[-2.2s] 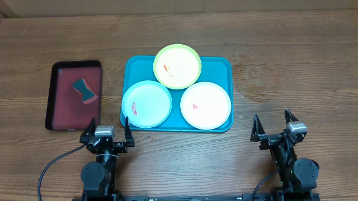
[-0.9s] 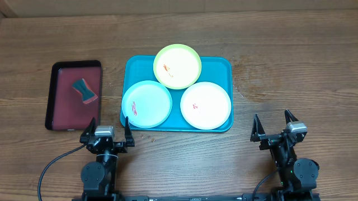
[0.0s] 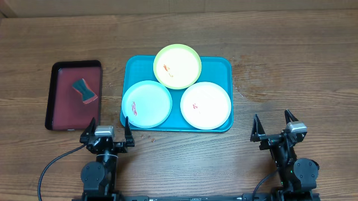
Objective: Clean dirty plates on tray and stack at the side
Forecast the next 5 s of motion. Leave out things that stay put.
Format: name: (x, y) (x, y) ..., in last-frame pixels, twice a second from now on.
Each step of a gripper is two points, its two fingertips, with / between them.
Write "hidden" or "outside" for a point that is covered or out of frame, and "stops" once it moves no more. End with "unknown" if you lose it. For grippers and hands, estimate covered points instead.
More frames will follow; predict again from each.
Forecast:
robot's left gripper: (95, 119)/(126, 118) (95, 119)/(126, 118) (95, 119)/(126, 118) (87, 114)/(126, 120) (84, 89)/(125, 98) (93, 76)/(125, 73) (61, 71)/(88, 56) (66, 96)/(83, 79) (77, 101)/(92, 87) (78, 99)/(91, 87) (80, 101)/(92, 91)

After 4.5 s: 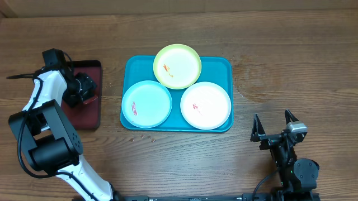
green and pink sponge: (84, 91) (84, 93) (84, 94) hidden hidden hidden hidden hidden (82, 104) stops
robot's left gripper: (78, 99)/(91, 87) (80, 101)/(92, 91) (80, 102)/(92, 92) (81, 103)/(92, 94) (76, 103)/(89, 94) (85, 107)/(86, 106) (69, 108)/(91, 95) (80, 102)/(84, 100) (77, 112)/(91, 101) (73, 100)/(88, 92) (82, 99)/(84, 98)

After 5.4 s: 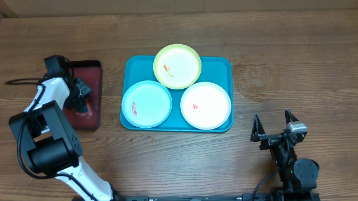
robot's left gripper: (76, 99)/(80, 95) (67, 107)/(78, 94) (74, 117)/(89, 103) (77, 110)/(87, 100) (71, 104)/(85, 92) (71, 98)/(79, 89) (70, 109)/(83, 91) (73, 103)/(79, 95) (69, 114)/(84, 97) (72, 109)/(81, 98) (66, 104)/(81, 91)

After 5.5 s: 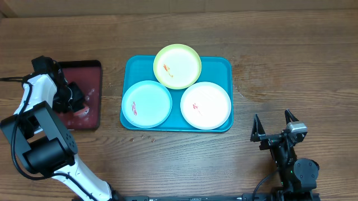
green and pink sponge: (78, 103) (77, 100) (77, 96) (97, 90) (142, 96) (154, 104) stops
robot's left gripper: (72, 106)/(79, 101) (64, 83)/(64, 83) (73, 92)/(73, 92) (75, 78)/(75, 78) (150, 99)/(151, 99) (151, 105)/(157, 104) (132, 76)/(149, 71) (119, 74)/(146, 66) stops
robot's right gripper: (255, 114)/(286, 110) (255, 114)/(286, 110) (255, 114)/(286, 110) (255, 114)/(286, 110) (255, 114)/(286, 110) (255, 114)/(286, 110) (255, 113)/(286, 108) (264, 119)/(300, 101) (244, 71)/(273, 56) (191, 79)/(214, 76) (167, 86)/(179, 85)

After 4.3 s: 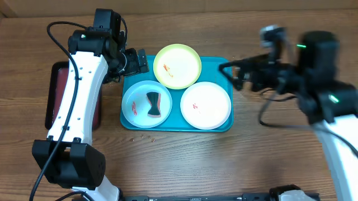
green and pink sponge: (154, 104) (154, 104) (154, 104) (154, 104) (154, 104) (154, 104) (154, 104) (149, 106) (138, 108) (134, 109) (133, 108)
robot's left gripper: (119, 76)/(147, 68) (119, 77)/(147, 68) (119, 76)/(147, 68) (119, 78)/(146, 70) (127, 85)/(145, 81) (139, 97)/(154, 94) (148, 104)/(160, 102) (146, 106)/(153, 105) (133, 107)/(134, 107) (127, 103)/(127, 103) (145, 101)/(145, 101)
robot's right gripper: (212, 71)/(234, 67) (165, 79)/(179, 76) (171, 92)/(180, 91) (168, 99)/(176, 98) (172, 100)/(174, 99) (171, 100)/(173, 100) (170, 102)/(173, 102) (170, 103)/(173, 102) (168, 104)/(171, 103) (171, 103)/(171, 103) (176, 102)/(176, 102)

